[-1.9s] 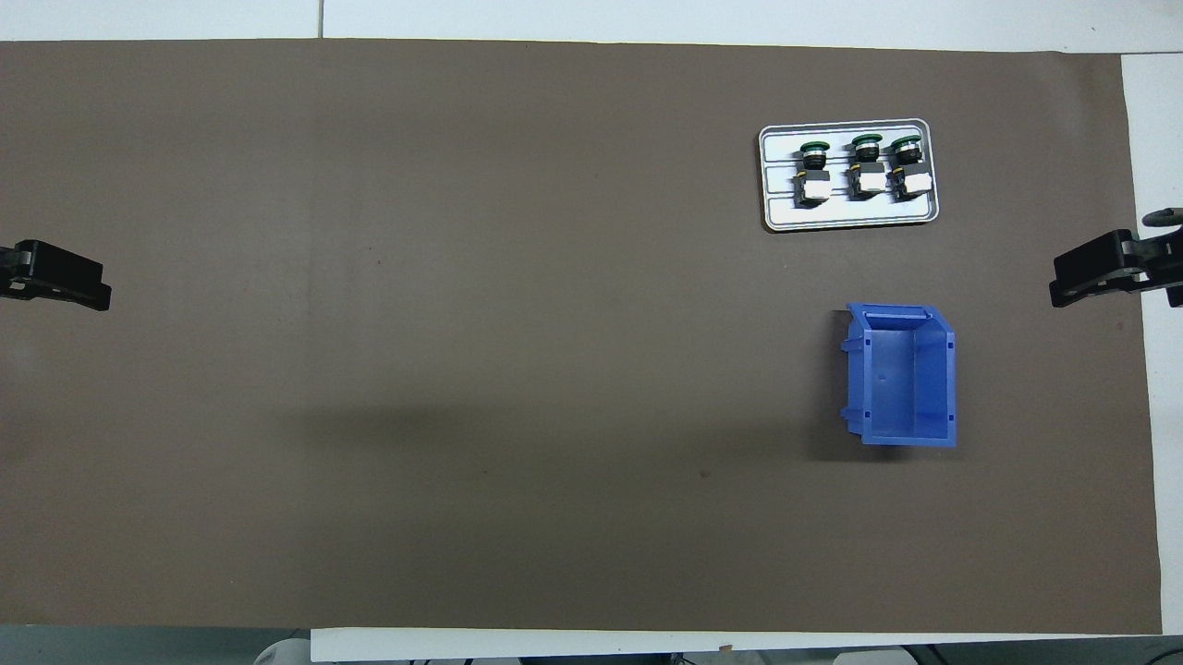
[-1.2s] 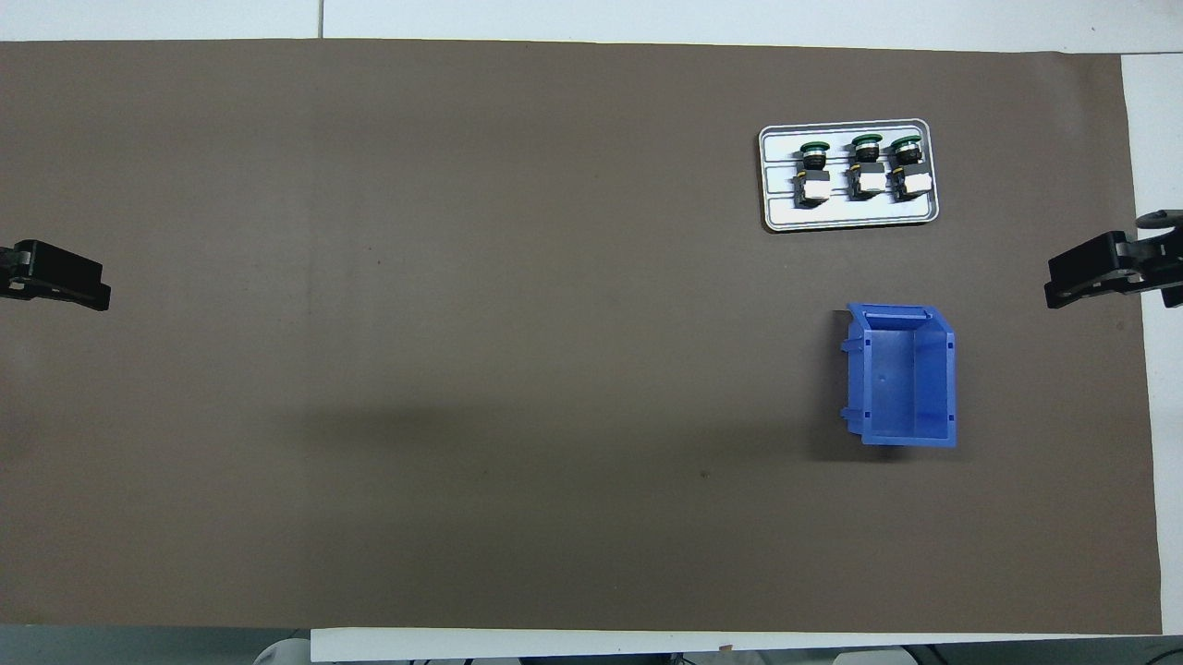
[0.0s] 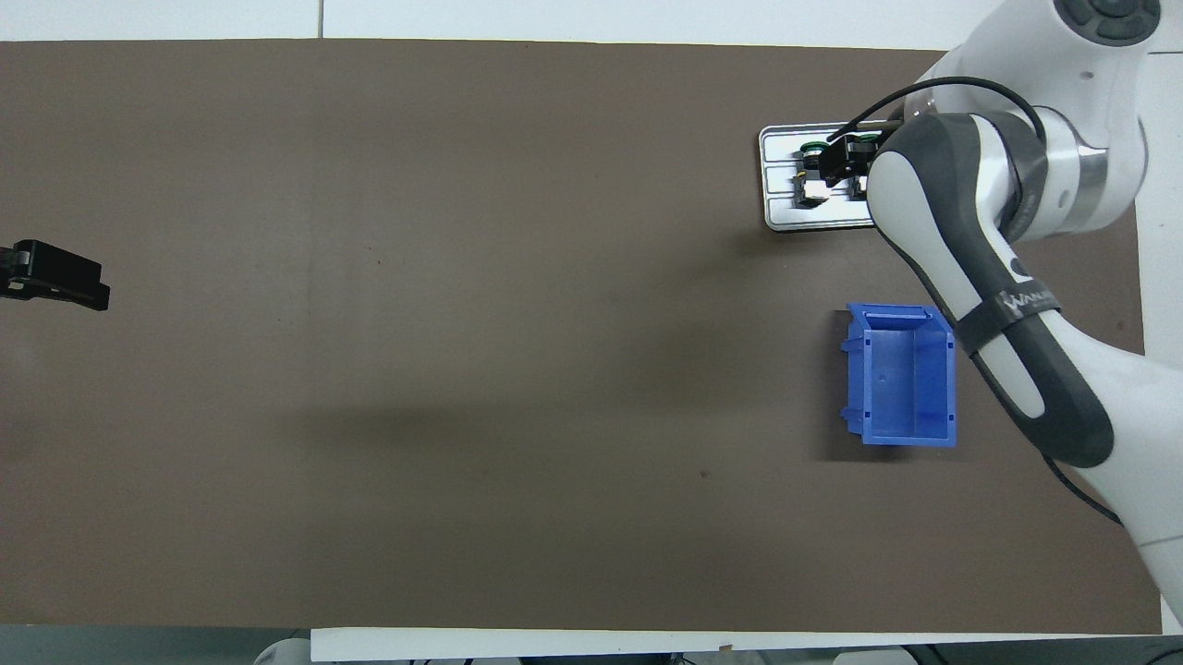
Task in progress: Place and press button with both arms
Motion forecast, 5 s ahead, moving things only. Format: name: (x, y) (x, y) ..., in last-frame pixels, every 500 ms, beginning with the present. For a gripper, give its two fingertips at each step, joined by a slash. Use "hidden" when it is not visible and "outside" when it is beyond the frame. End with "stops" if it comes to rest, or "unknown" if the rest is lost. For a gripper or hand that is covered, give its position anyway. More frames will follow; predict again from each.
robot's right gripper: (899, 170)/(828, 175) (840, 164)/(782, 168) (835, 170)/(782, 175) (830, 180)/(788, 185) (819, 185)/(791, 189) (729, 225)/(697, 222) (589, 308)/(564, 290) (515, 329)/(508, 300) (495, 346)/(490, 319) (495, 356)/(482, 297) (669, 264)/(627, 197)

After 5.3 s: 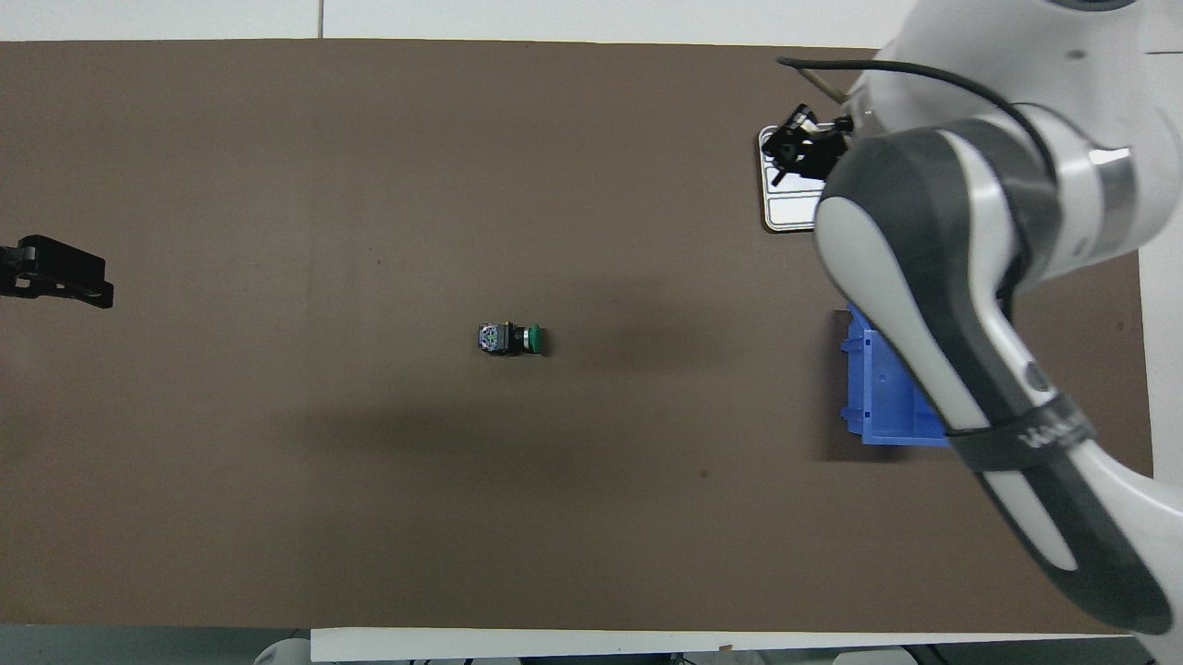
robot's left gripper: (96, 296)/outside (173, 291)/(70, 317) (234, 296)/(138, 333) (271, 293)/(184, 340) (312, 289)/(234, 343) (408, 282)/(356, 346) (474, 281)/(451, 351) (510, 305)/(497, 372) (512, 299)/(501, 364) (514, 298)/(507, 361) (514, 304)/(509, 359)
robot's right gripper: (830, 232)/(763, 178) (1090, 248)/(988, 219) (1125, 273)/(1019, 269) (1132, 299)/(1027, 294) stops

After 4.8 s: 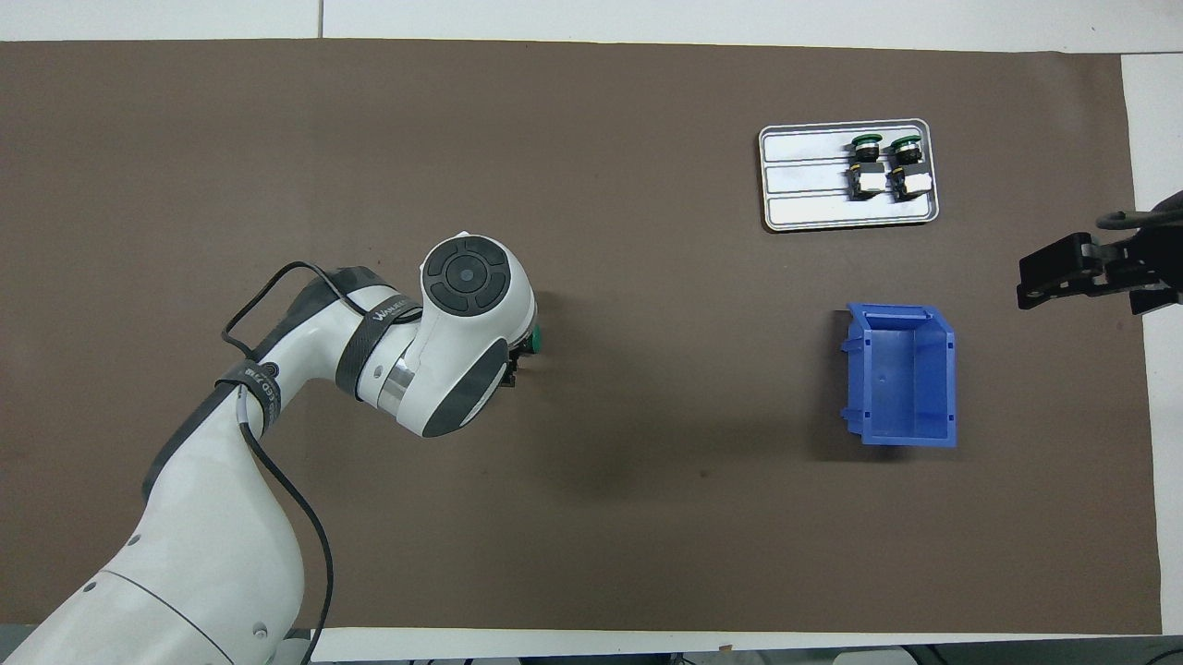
green push button: (510, 340) (510, 340) (512, 337) (512, 331) (499, 299) (501, 293) (517, 290) (506, 289) (494, 296) (481, 303) (482, 312)
robot's left gripper: (514, 302)/(508, 361) (515, 307)/(511, 357) (516, 313)/(514, 347) (518, 311)/(516, 338) (502, 283)/(501, 312) (503, 280)/(501, 309) (522, 276)/(519, 306) (508, 271)/(508, 302) (501, 282)/(502, 312) (478, 279)/(482, 309) (482, 297)/(487, 326)

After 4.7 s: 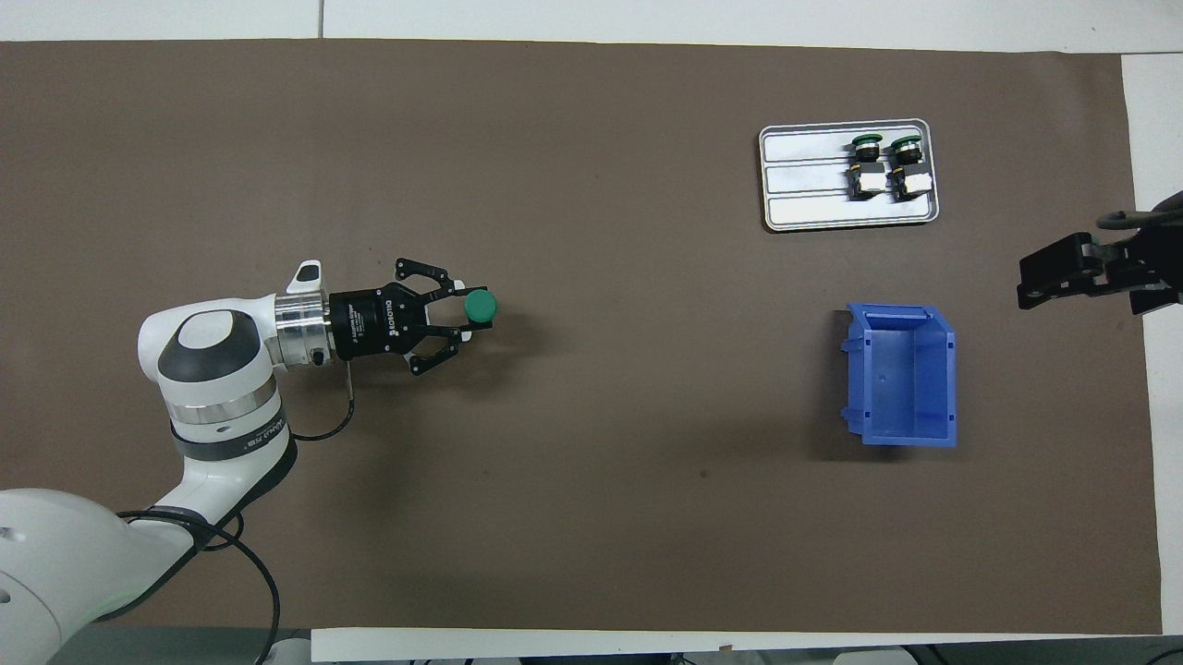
green push button: (475, 307) (487, 316) (499, 325) stops
robot's left gripper: (481, 288)/(485, 318) (487, 301)/(492, 330) (504, 309)/(508, 338) (515, 313)/(519, 342) (518, 315)/(521, 343) (517, 313)/(521, 346) (514, 308)/(519, 350) (510, 300)/(518, 356) (503, 291)/(513, 357) (494, 294)/(500, 360) (472, 292)/(473, 361)

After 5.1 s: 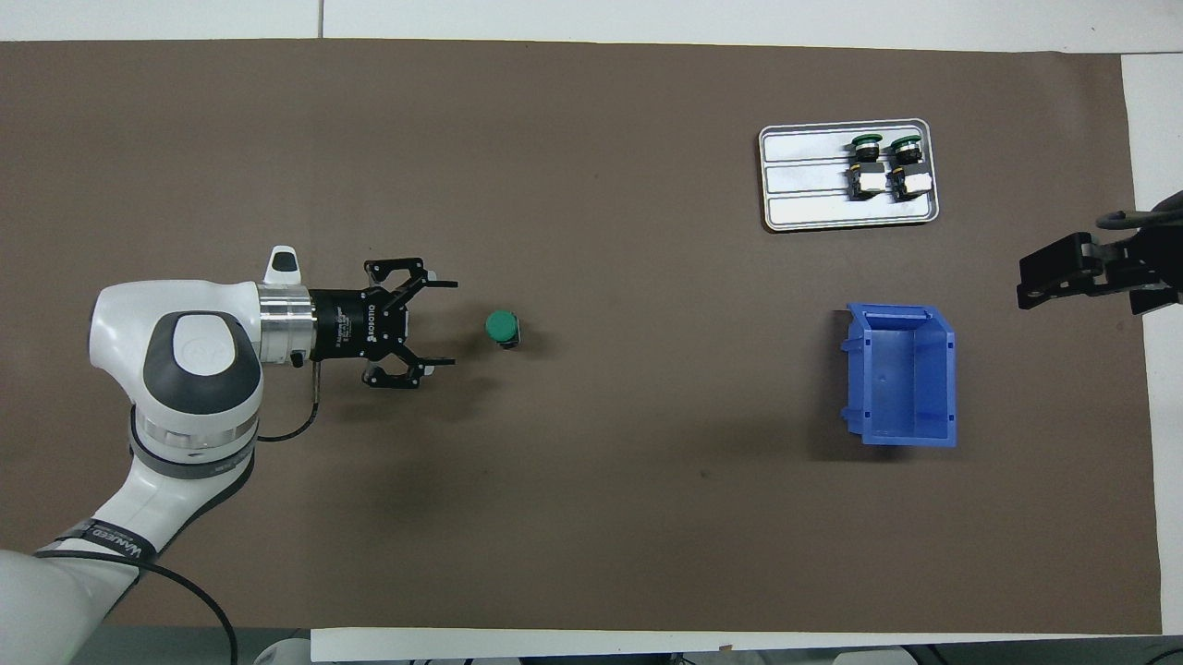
robot's left gripper: (455, 285)/(453, 355) (405, 274)/(387, 342) (341, 273)/(301, 333) (235, 283)/(170, 333) (121, 309)/(31, 345) (80, 311)/outside (82, 313)/outside (80, 318)/outside (75, 312)/outside (74, 312)/outside (117, 319)/(12, 322)

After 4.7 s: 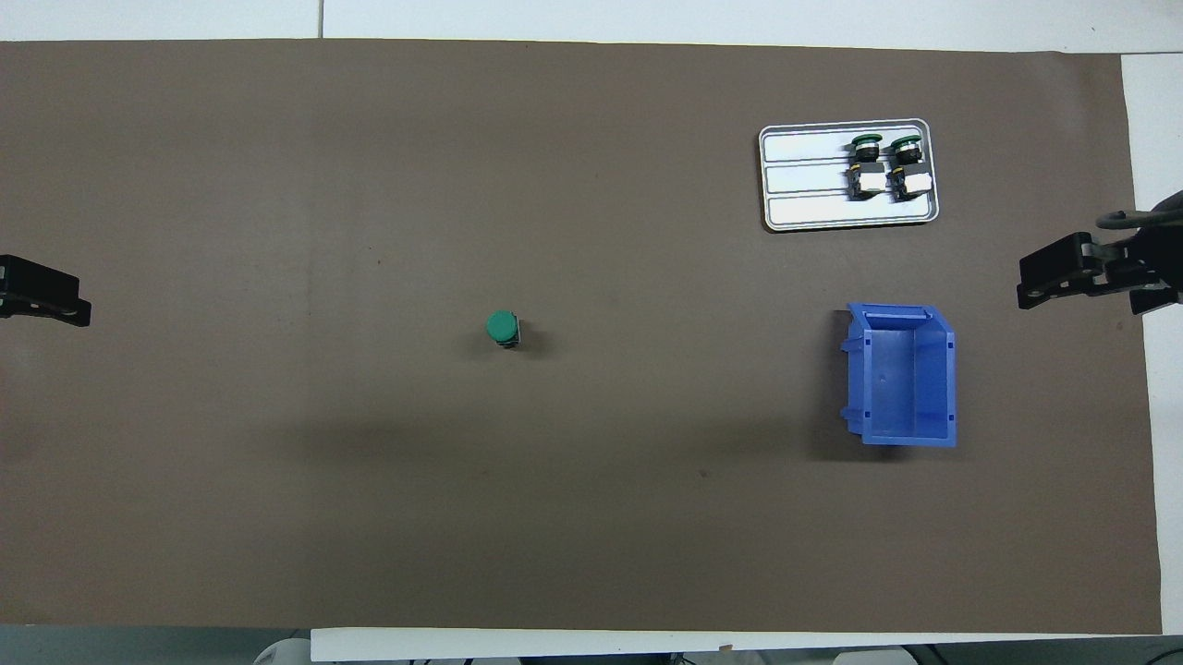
robot's left gripper: (75, 314)/outside (155, 333)/(50, 331) (327, 334)/(260, 339) (434, 312)/(428, 313) (478, 318)/(474, 319) (498, 324)/(494, 325) (504, 324)/(500, 325) (506, 326)/(501, 327) (477, 299)/(453, 308) (346, 285)/(275, 306) (172, 298)/(78, 316)
robot's right gripper: (1131, 300)/(1026, 296) (1131, 300)/(1026, 296) (1131, 300)/(1026, 296) (1131, 300)/(1026, 296) (1131, 300)/(1026, 296) (1131, 300)/(1026, 296) (1131, 300)/(1026, 296) (1131, 300)/(1026, 296) (1131, 300)/(1026, 296) (1131, 301)/(1026, 296) (1030, 303)/(929, 314)

